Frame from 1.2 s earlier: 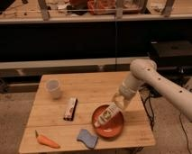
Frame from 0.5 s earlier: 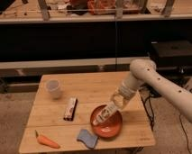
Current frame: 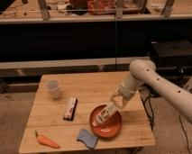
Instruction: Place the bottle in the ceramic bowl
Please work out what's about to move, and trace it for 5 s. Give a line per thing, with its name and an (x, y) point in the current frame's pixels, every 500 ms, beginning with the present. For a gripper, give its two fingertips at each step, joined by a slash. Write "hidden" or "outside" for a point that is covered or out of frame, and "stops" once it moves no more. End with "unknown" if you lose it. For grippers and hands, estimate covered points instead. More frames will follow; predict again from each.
robot's right gripper: (118, 106)/(112, 101) (118, 106)/(112, 102) (121, 108)/(109, 98) (120, 108)/(109, 99) (116, 105)/(112, 102) (116, 105)/(112, 102) (118, 107)/(109, 100) (121, 109)/(106, 97) (116, 106)/(110, 101) (114, 104)/(111, 102) (114, 105)/(111, 102)

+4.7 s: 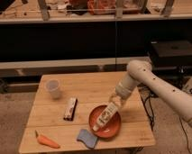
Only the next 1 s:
robot's right gripper: (114, 104)/(111, 102) (116, 106)/(109, 100) (120, 108)/(105, 97)

